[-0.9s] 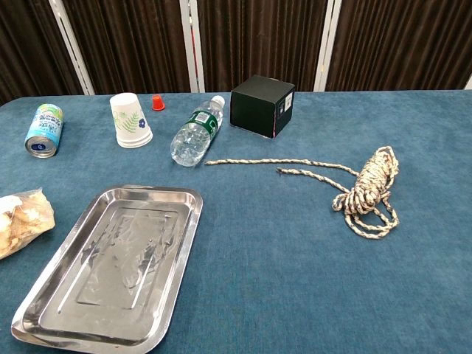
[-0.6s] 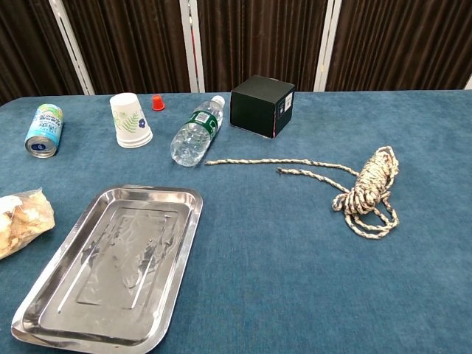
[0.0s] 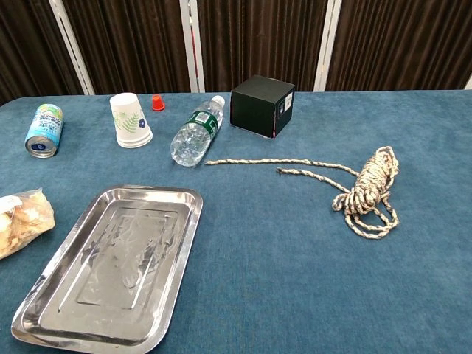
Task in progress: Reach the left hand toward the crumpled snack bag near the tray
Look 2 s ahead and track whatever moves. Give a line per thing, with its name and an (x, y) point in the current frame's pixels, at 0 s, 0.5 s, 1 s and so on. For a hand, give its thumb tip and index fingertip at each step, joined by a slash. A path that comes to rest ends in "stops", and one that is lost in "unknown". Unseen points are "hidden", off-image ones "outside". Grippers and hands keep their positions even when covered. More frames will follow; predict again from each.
crumpled snack bag: (20, 222) (20, 222) (22, 225) (37, 202) (46, 188)
left robot hand: outside outside (0, 230)/(6, 193) (25, 207)/(28, 164) (40, 192)/(41, 146)

